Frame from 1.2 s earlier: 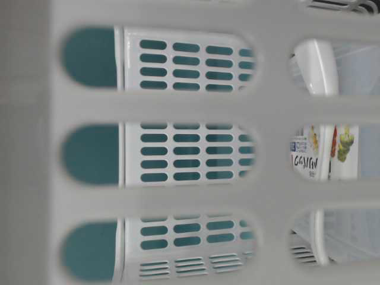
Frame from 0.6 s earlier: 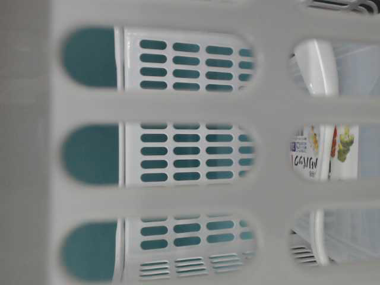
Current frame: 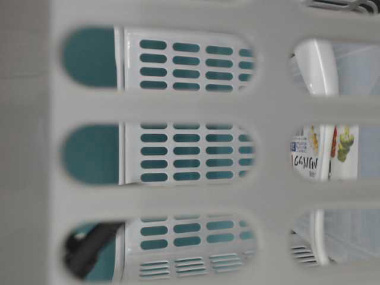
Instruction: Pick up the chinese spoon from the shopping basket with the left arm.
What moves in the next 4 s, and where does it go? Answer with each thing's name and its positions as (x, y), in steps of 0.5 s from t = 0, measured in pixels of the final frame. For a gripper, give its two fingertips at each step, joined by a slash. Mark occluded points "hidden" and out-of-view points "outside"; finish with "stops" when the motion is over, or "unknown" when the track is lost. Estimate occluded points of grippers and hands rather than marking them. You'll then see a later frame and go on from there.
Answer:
white chinese spoon: (319, 137) (320, 137) (324, 137) (302, 137) (147, 146) (42, 151) hidden hidden hidden
black robot gripper: (142, 194)/(139, 185) (286, 164)/(279, 154) (348, 151)/(339, 142) (330, 143)/(321, 137) (170, 139)/(163, 135) outside outside outside outside

